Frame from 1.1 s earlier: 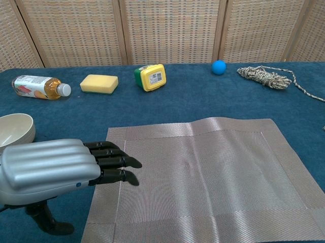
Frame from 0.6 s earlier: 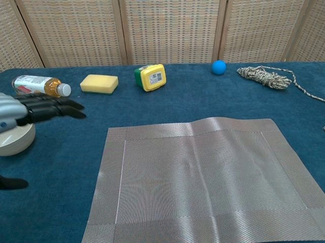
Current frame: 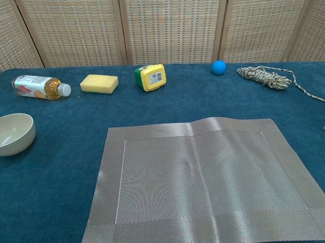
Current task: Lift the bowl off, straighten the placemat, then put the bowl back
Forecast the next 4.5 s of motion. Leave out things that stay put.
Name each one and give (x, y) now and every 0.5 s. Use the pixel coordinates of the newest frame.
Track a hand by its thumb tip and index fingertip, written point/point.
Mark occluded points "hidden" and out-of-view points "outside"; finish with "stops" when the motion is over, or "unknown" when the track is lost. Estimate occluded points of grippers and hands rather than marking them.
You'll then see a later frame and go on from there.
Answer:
cream bowl: (9, 135) (9, 135) (9, 135) (10, 134) (17, 125) (63, 108) (141, 116) (184, 141) (189, 149) (187, 149)
silver and black robot hand: outside outside outside (1, 156)/(3, 144) (7, 146)/(7, 138) (52, 130)/(53, 122) (125, 137)/(127, 131) (165, 163)/(173, 152) (150, 165)/(172, 135) (120, 150)/(154, 100)

